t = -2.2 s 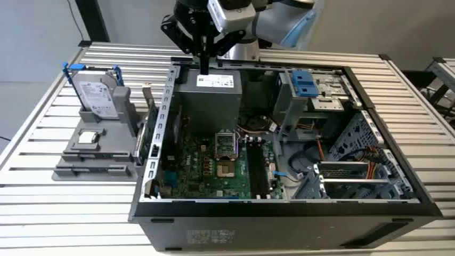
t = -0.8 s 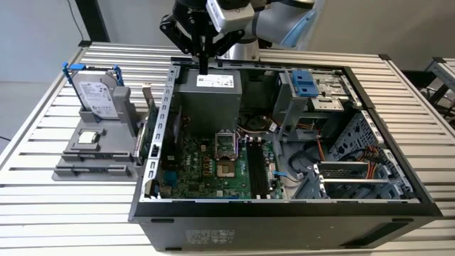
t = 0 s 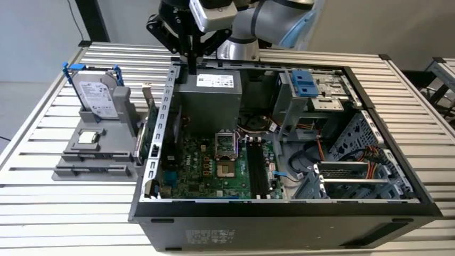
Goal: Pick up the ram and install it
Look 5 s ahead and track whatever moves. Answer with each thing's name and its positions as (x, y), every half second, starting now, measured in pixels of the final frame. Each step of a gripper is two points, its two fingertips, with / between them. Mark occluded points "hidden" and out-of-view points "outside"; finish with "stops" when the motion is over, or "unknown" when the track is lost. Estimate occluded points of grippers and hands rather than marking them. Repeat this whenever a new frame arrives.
gripper: (193, 71)/(193, 71) (187, 71)/(187, 71) (181, 71)/(181, 71) (174, 71)/(174, 71) (164, 70)/(164, 70) (155, 70)/(155, 70) (145, 70)/(145, 70) (135, 69)/(135, 69) (125, 69)/(125, 69) (115, 69)/(115, 69) (105, 68)/(105, 68)

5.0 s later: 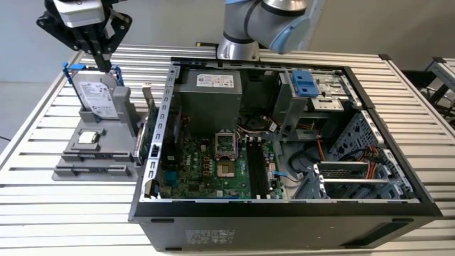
gripper: (105, 68)/(105, 68) (96, 68)/(96, 68) (89, 68)/(89, 68) (83, 68)/(83, 68) (76, 68)/(76, 68) (75, 68)/(75, 68) (73, 70)/(73, 70) (71, 74)/(71, 74) (69, 77)/(69, 77) stops

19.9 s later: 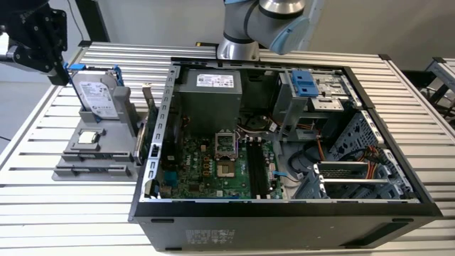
gripper: (61, 82)/(61, 82) (63, 83)/(63, 83) (64, 82)/(64, 82) (66, 81)/(66, 81) (66, 81)/(66, 81) (67, 87)/(67, 87) (68, 94)/(68, 94) (69, 98)/(69, 98) (69, 99)/(69, 99) stops

